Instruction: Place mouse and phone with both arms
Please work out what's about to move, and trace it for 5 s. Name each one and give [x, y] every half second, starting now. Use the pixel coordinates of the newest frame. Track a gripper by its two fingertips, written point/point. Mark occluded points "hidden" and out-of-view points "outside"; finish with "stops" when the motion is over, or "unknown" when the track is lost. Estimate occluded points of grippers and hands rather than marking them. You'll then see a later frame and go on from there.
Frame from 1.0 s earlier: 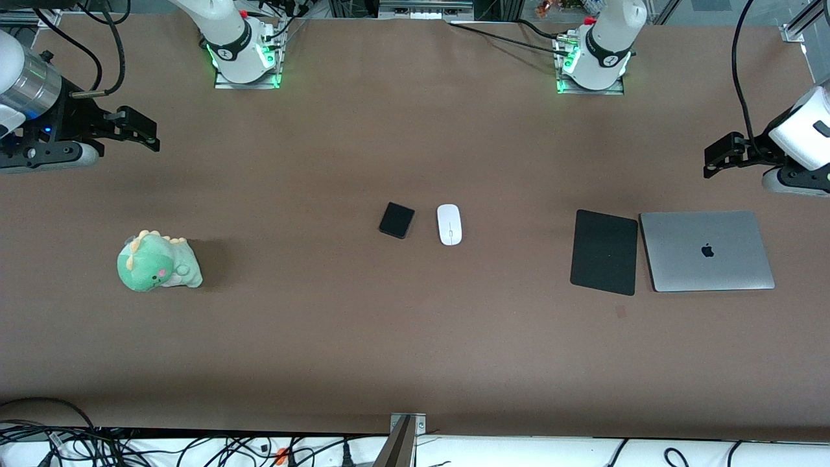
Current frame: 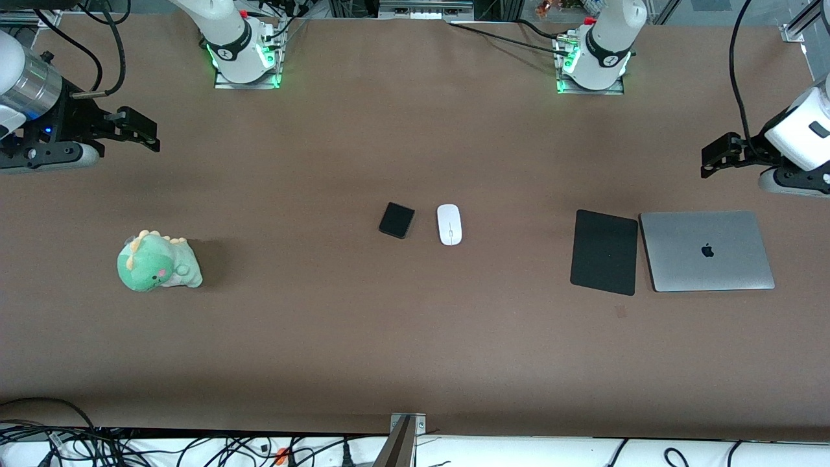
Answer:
white computer mouse: [449, 224] [449, 224] [449, 224] [449, 224] [449, 224] [449, 224] [449, 224] [451, 227] [483, 235] [548, 242] [605, 242]
robot's left gripper: [705, 173]/[760, 179] [634, 177]/[684, 184] [531, 203]/[576, 206] [453, 205]/[491, 209] [433, 204]/[466, 209] [434, 215]/[467, 218] [432, 222]/[465, 224] [434, 222]/[458, 223] [458, 230]/[481, 229] [550, 235]/[577, 237] [615, 232]/[641, 240]
robot's right gripper: [106, 152]/[157, 147] [107, 153]/[157, 148] [108, 154]/[158, 149] [108, 154]/[158, 149] [108, 154]/[158, 149] [109, 155]/[159, 150] [110, 155]/[159, 150] [111, 156]/[160, 151] [115, 158]/[164, 153] [222, 188]/[265, 192] [319, 211]/[354, 219]

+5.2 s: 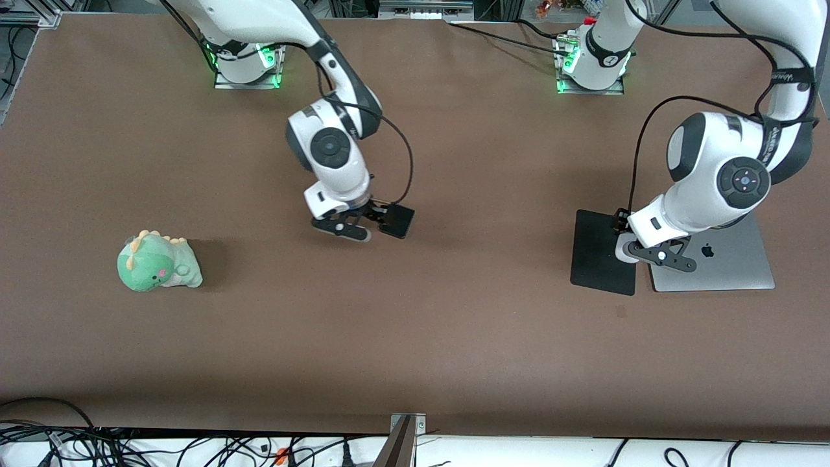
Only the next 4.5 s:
white computer mouse: [628, 243] [618, 242] [608, 242] [600, 241] stops
small black square phone: [397, 221] [397, 221] [397, 221] [386, 224] [332, 239] [279, 253] [260, 257] [244, 261] stops
robot's left gripper: [618, 232]/[643, 240] [595, 237]/[617, 244] [588, 237]/[616, 246] [618, 229]/[656, 239] [678, 196]/[727, 206] [713, 165]/[769, 173] stops
robot's right gripper: [346, 214]/[379, 223] [373, 212]/[404, 223] [383, 210]/[412, 220] [386, 211]/[412, 220] [355, 218]/[382, 223] [263, 242]/[292, 240] [230, 254]/[257, 251] [228, 254]/[262, 252] [180, 201]/[220, 200] [133, 157]/[179, 154]

